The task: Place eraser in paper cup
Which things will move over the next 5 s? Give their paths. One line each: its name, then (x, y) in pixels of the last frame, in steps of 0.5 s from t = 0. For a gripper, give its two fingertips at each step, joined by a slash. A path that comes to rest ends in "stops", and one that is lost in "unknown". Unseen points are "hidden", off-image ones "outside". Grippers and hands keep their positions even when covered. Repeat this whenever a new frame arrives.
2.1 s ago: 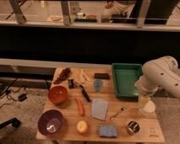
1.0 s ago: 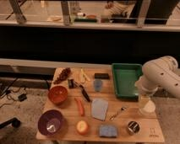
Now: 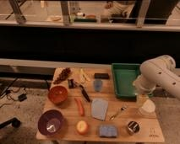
robot's right gripper: (138, 104)/(133, 84) (133, 102)/(127, 82) (126, 96)/(120, 77) (122, 93)/(116, 75) (113, 90)/(108, 72) (113, 90)/(109, 73) (111, 88)/(106, 71) (106, 84)/(102, 67) (104, 81)/(100, 65) (102, 79)/(99, 63) (101, 76)/(98, 61)

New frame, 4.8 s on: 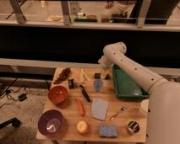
robot's right gripper: (101, 77)/(98, 62) (100, 77)/(97, 62) (100, 76)/(98, 61) (99, 76)/(97, 61) (100, 76)/(98, 62) (101, 76)/(99, 62) (102, 77)/(100, 64) (102, 78)/(101, 65) (102, 79)/(101, 66) (102, 80)/(101, 68) (102, 81)/(101, 68)

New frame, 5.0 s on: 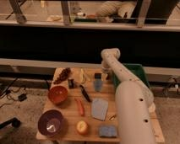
black rectangular eraser: (102, 76) (102, 76) (102, 76) (102, 76) (102, 78) (102, 76) (102, 73) (105, 72) (110, 75) (114, 78) (132, 87)
robot's right gripper: (102, 81)/(101, 68) (103, 82)/(102, 69) (103, 82)/(102, 70) (103, 82)/(102, 71) (102, 79)/(102, 74) (102, 77)/(102, 75) (102, 74)/(102, 72) (104, 70)/(104, 68) (108, 72)/(108, 70) (117, 78)/(116, 76) (134, 87)/(134, 84)

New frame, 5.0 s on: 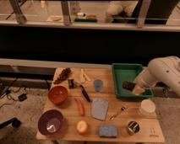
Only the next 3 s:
black rectangular eraser: (132, 87) (139, 92) (143, 98) (144, 102) (145, 102) (146, 102) (147, 101)
robot's right gripper: (134, 87)/(134, 84) (141, 93)/(141, 90) (143, 97)/(143, 94) (145, 101)/(146, 99) (146, 101)/(146, 99) (147, 101)/(148, 98) (149, 101)/(150, 98)

